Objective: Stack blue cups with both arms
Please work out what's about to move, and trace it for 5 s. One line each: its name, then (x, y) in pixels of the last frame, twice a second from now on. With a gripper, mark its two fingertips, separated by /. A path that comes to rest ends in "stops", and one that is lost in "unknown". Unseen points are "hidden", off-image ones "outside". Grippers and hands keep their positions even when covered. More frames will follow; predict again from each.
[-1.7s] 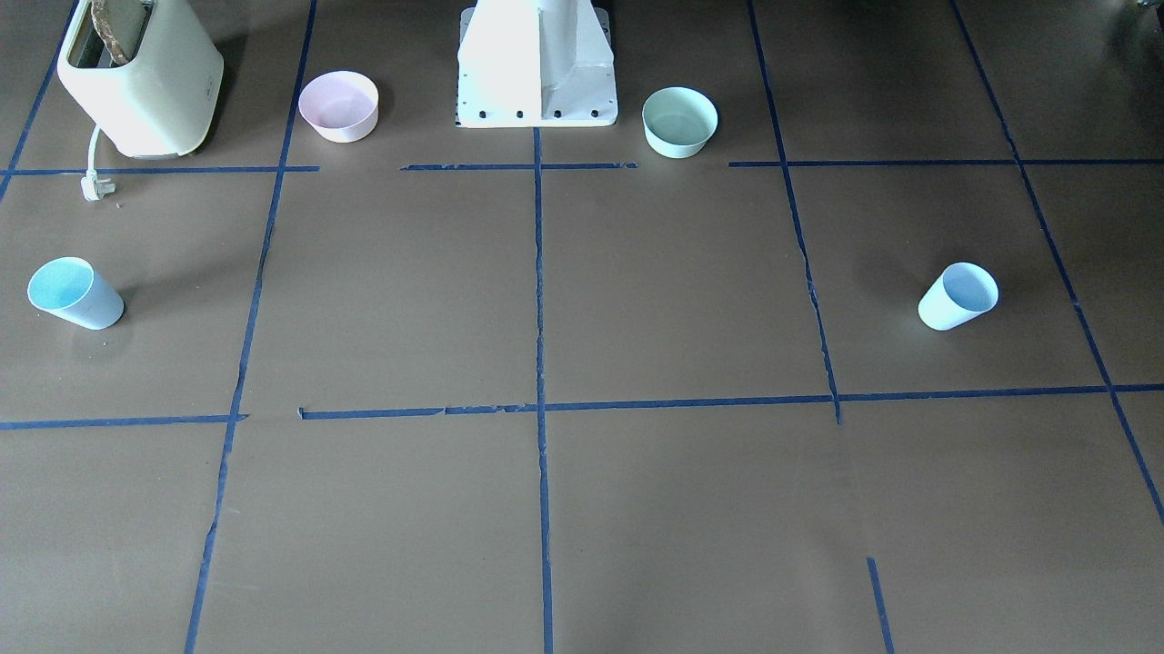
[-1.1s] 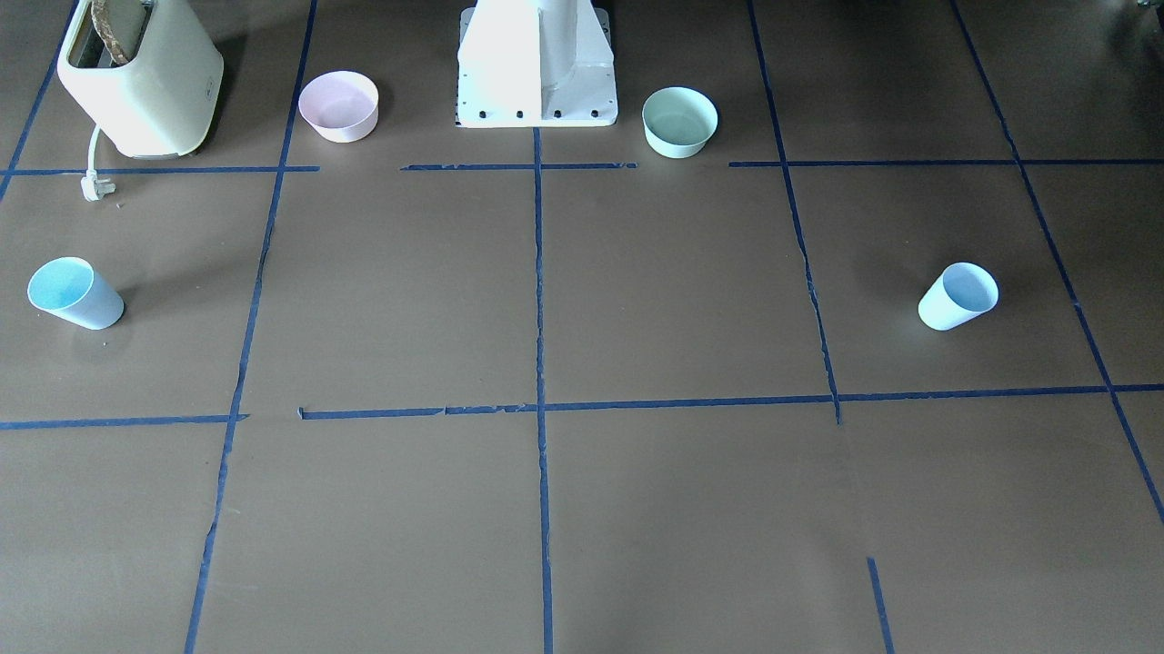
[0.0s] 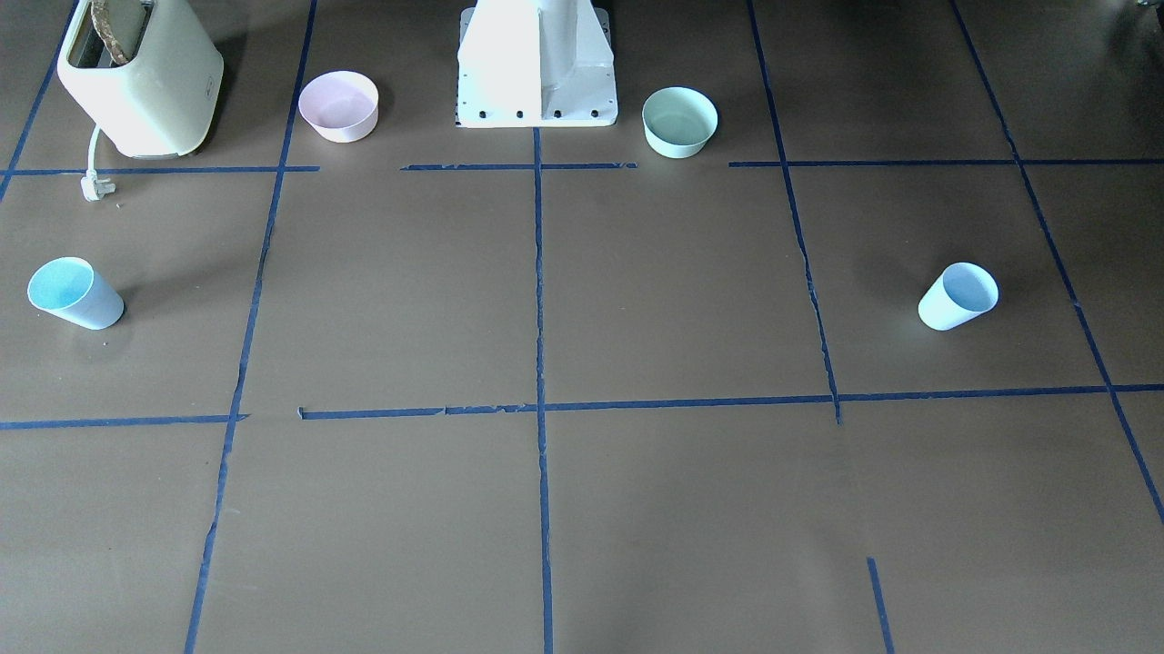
pale blue cup: (958, 296) (958, 296) (958, 296) (958, 296) (958, 296) (958, 296) (947, 289) (930, 279) (879, 269) (705, 264) (632, 265)
robot's left gripper: outside outside (1148, 242)/(1092, 244) (1093, 254)/(1038, 258) (1050, 274)/(996, 278) (1006, 281)/(954, 286) (978, 291)/(951, 294) (951, 282)/(949, 283) (869, 276)/(867, 276) (654, 248)/(651, 248) (552, 251)/(550, 252)

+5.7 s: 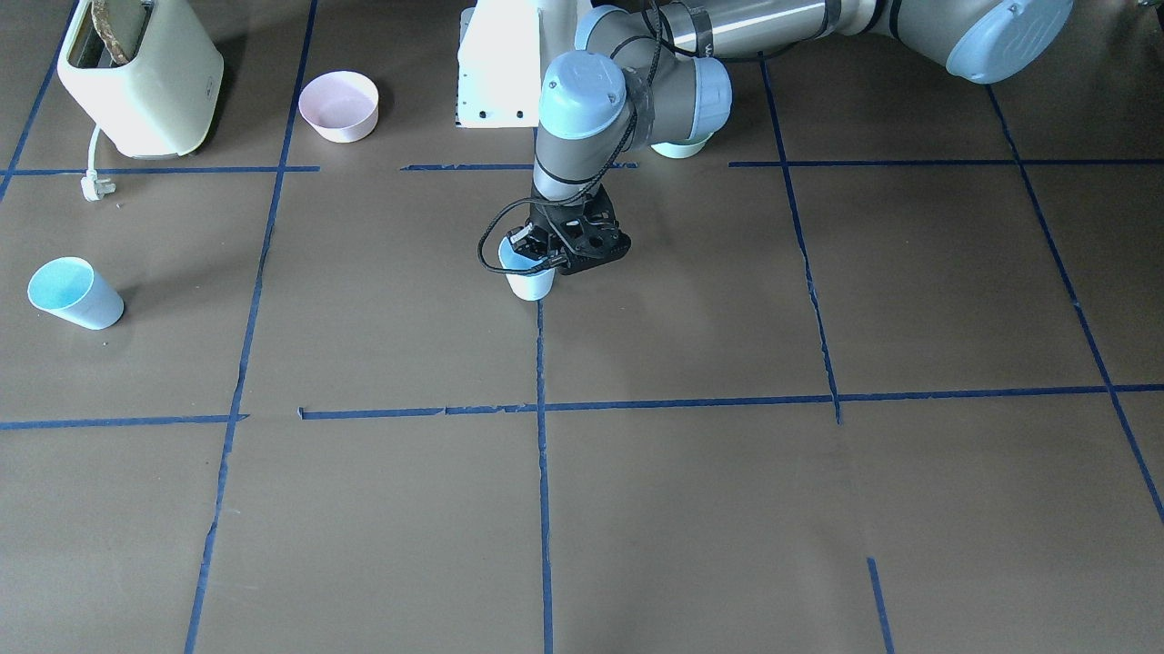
light blue cup: (75, 292) (75, 292) (75, 292) (75, 292) (75, 292) (75, 292) (77, 292) (80, 292) (98, 291) (180, 282) (261, 273)
robot's left gripper: (553, 263)/(550, 263) (565, 267)/(561, 269) (592, 252)/(540, 268) (647, 219)/(587, 240) (741, 188)/(676, 208) (828, 171)/(759, 189) (880, 171)/(809, 189) (915, 178)/(844, 194) (973, 184)/(899, 196) (1040, 191)/(962, 198) (1102, 223)/(1021, 227)
robot's right gripper: outside outside outside outside outside (45, 282)/outside (66, 286)/(0, 288) (78, 289)/(27, 292) (72, 303)/(68, 303) (122, 302)/(120, 302) (216, 292)/(214, 292)

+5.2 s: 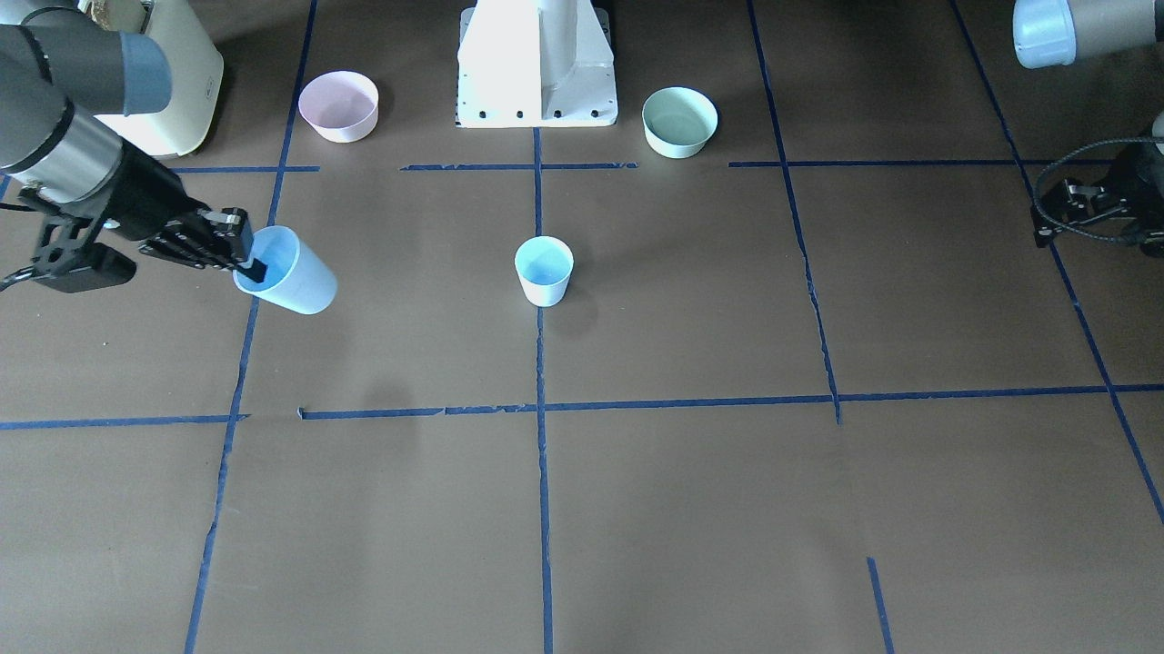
light blue cup: (286, 271) (409, 242) (499, 225) (525, 228) (547, 231) (546, 235) (545, 249) (544, 265) stops
robot's left gripper: (1123, 240)/(1041, 241) outside/(1089, 264) outside/(1101, 269) outside/(1106, 274) outside/(1106, 273) outside/(1106, 273) outside/(1106, 273) outside/(1109, 273) outside/(1152, 264) outside outside
robot's right gripper: (266, 278)/(264, 278) (432, 241)/(430, 242) (513, 217)/(510, 218) (520, 223)/(518, 224) (527, 236)/(525, 236) (526, 239)/(524, 239) (526, 242)/(508, 243) (539, 235)/(479, 239) (453, 243)/(382, 250) (294, 267)/(218, 280) (87, 274)/(4, 293)

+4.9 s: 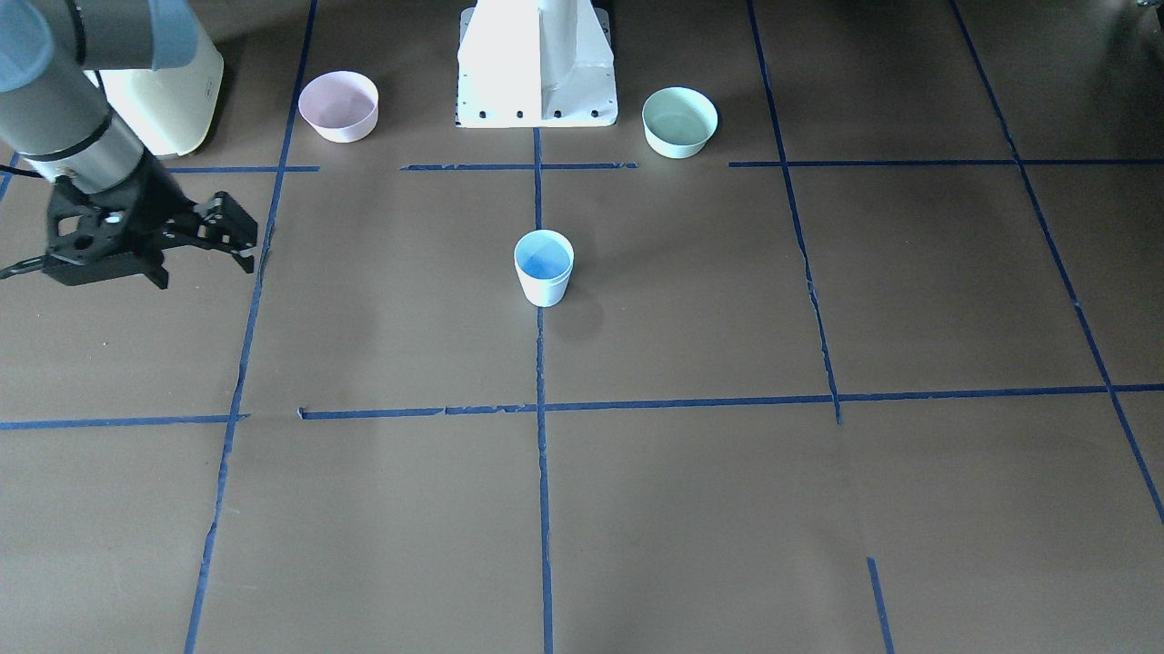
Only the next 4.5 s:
robot's right gripper: (142, 274)/(61, 292) outside outside outside outside stops

